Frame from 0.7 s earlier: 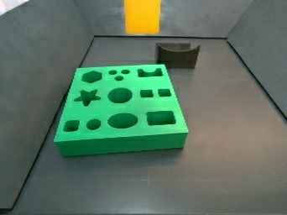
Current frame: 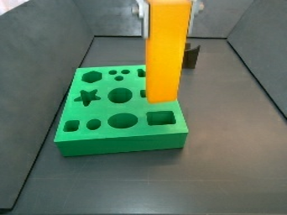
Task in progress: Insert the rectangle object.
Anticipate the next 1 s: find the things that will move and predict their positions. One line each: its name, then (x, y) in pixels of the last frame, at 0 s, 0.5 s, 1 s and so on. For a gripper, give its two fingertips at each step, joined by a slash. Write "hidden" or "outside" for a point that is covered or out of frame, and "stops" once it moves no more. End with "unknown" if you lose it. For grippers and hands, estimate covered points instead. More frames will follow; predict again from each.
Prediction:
orange rectangular block: (165, 50) (165, 68) (161, 85)
robot gripper: (145, 38)/(189, 36) (145, 58)/(187, 56) (141, 76)/(182, 74)

